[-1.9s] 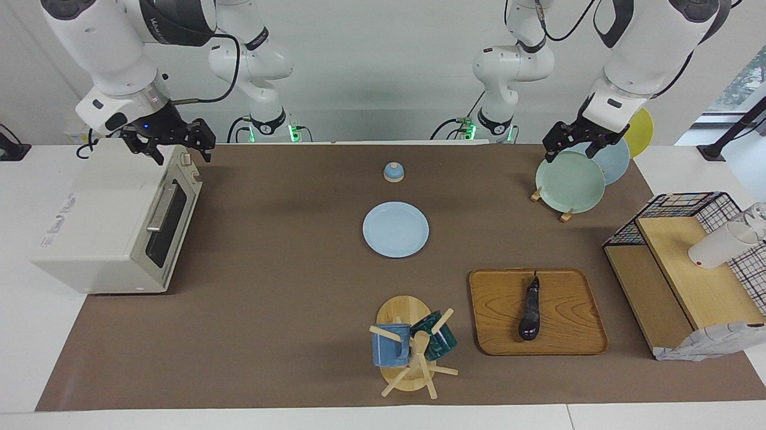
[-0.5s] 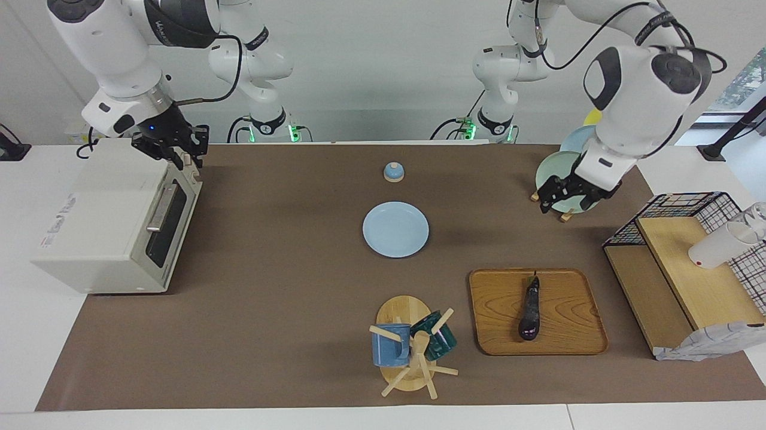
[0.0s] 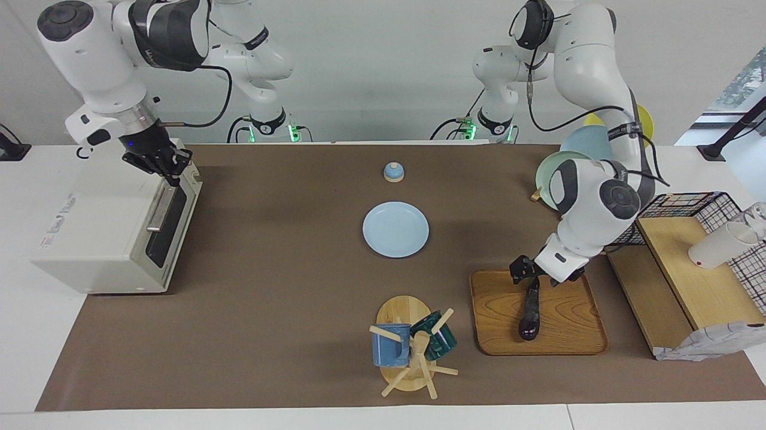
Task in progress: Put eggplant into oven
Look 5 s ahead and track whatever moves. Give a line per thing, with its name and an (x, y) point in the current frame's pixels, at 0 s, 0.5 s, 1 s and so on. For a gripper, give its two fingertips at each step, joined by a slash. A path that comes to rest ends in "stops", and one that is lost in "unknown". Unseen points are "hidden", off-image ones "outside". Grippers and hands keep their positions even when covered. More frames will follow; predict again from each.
dark purple eggplant: (530, 308) (530, 308) (530, 308) (530, 308) (528, 310) (524, 306) (504, 244) (446, 222) (412, 223) (398, 225) (398, 228)
oven door with glass window: (171, 222) (171, 222) (171, 222) (171, 222) (179, 226) (192, 234) (205, 240) stops
robot's left gripper: (522, 278)/(556, 279) (512, 292)/(546, 297) (511, 294)/(546, 299) (511, 295)/(543, 301) (517, 298)/(535, 301) (523, 296)/(534, 298) (500, 229)/(512, 230) (427, 212)/(438, 213) (402, 216)/(412, 217) (396, 217)/(407, 218) (399, 214)/(431, 217)
robot's right gripper: (175, 184)/(175, 184) (162, 200)/(163, 200) (166, 206)/(167, 206) (167, 207)/(167, 207) (186, 211)/(186, 211) (222, 227)/(223, 227) (241, 242)/(241, 242) (243, 244)/(243, 244) (262, 241)/(262, 241) (270, 238)/(287, 238) (268, 234)/(301, 234)

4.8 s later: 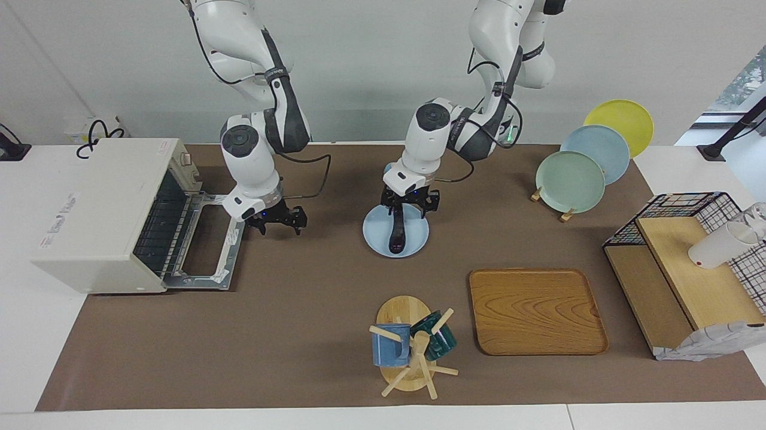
dark purple eggplant: (397, 228) (399, 227) (399, 227) (399, 227) (399, 227) (400, 225) (389, 227) (366, 230) (271, 239) (225, 242) (169, 239)
light blue plate: (395, 229) (395, 229) (395, 229) (395, 229) (395, 229) (397, 228) (387, 229) (363, 232) (273, 239) (233, 241) (176, 236)
robot's left gripper: (391, 215)/(419, 218) (459, 210)/(494, 210) (527, 204)/(562, 202) (548, 167)/(586, 165) (540, 158)/(578, 156) (545, 151)/(584, 149) (546, 152)/(586, 150) (547, 152)/(586, 150) (551, 152)/(591, 150) stops
robot's right gripper: (265, 234)/(297, 234) (293, 227)/(326, 225) (368, 214)/(403, 215) (412, 223)/(444, 223) (418, 227)/(442, 227) (426, 229)/(428, 229) (418, 230)/(419, 230) (389, 230)/(390, 230) (301, 234)/(302, 234) (249, 232)/(250, 231) (212, 224)/(213, 224)

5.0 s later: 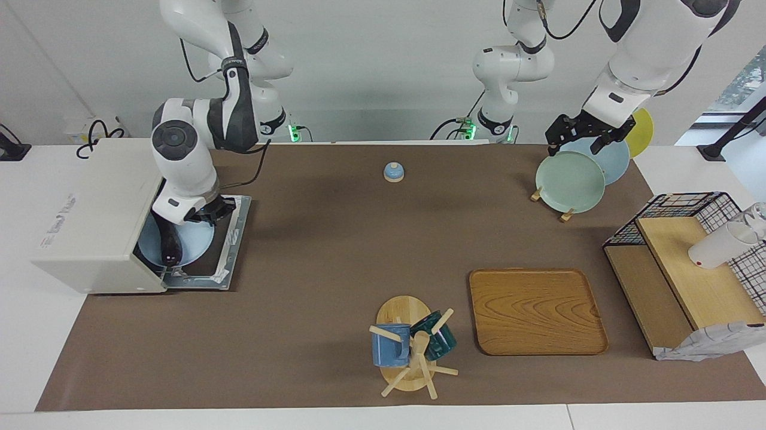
dark purple eggplant: (169, 239) (164, 237) (160, 236) (159, 235) (159, 235) (159, 235) (159, 235) (152, 235) (143, 234) (138, 234) hidden
light blue plate: (176, 237) (171, 234) (168, 232) (168, 232) (168, 232) (168, 232) (168, 232) (161, 230) (152, 228) (146, 228) (144, 228)
oven door with glass window: (207, 241) (207, 241) (207, 241) (207, 241) (207, 241) (207, 241) (207, 241) (203, 238) (191, 232) (177, 227) (171, 223)
robot's right gripper: (213, 224)/(214, 224) (205, 225)/(206, 224) (203, 224)/(205, 223) (210, 222)/(230, 216) (256, 240)/(256, 240) (258, 246)/(259, 246) (246, 247)/(246, 247) (241, 243)/(241, 243) (212, 222)/(212, 222) (181, 210)/(181, 210) (174, 185)/(175, 185)

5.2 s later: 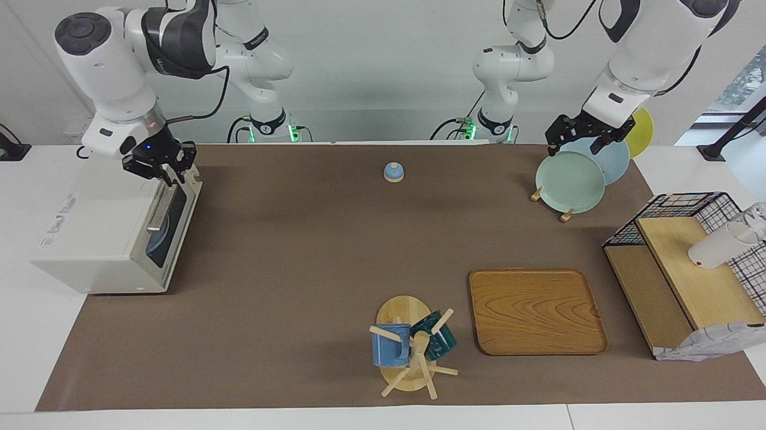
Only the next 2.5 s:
robot's right gripper: (171, 184)/(180, 181) (153, 181)/(196, 174) (152, 183)/(196, 175) (149, 180)/(193, 174) stops

